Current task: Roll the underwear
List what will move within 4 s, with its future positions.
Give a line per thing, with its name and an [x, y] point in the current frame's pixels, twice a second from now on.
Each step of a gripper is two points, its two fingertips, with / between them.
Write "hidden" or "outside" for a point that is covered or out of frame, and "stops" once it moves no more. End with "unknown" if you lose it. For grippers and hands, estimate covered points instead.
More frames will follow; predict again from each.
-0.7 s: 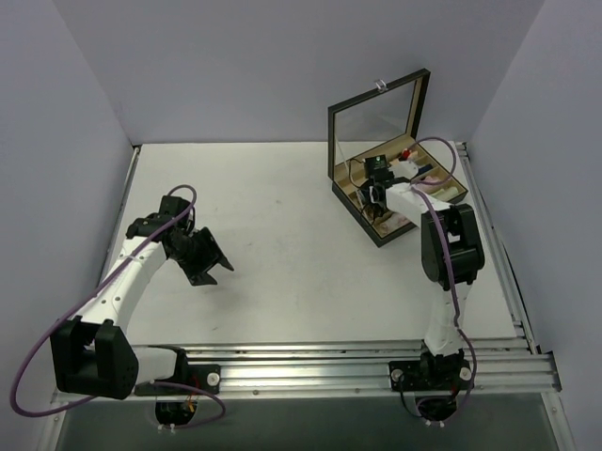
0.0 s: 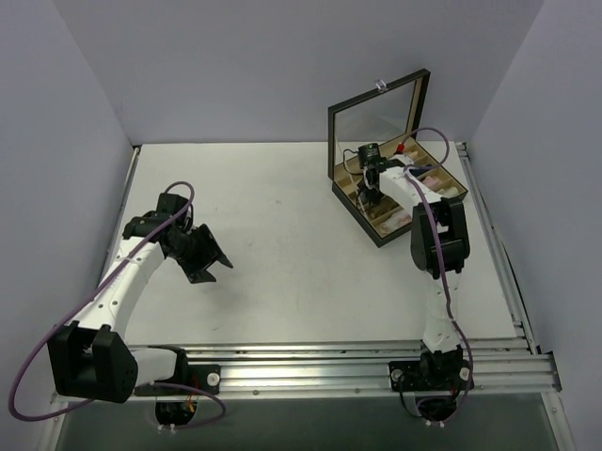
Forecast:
left gripper: [233, 267]/[216, 281] [231, 259]/[214, 273] [231, 253]/[215, 267] [233, 249]/[217, 263] [235, 248]/[219, 263] [236, 249]/[220, 263] [237, 246]/[220, 260] [257, 212]/[235, 230] [265, 218]/[244, 229]
right gripper: [361, 194]/[369, 204] [360, 191]/[367, 203] [361, 187]/[367, 199] [365, 182]/[373, 196] [373, 174]/[382, 190] [376, 181]/[383, 191] [376, 179]/[382, 189] [352, 183]/[370, 191] [345, 210]/[362, 222]

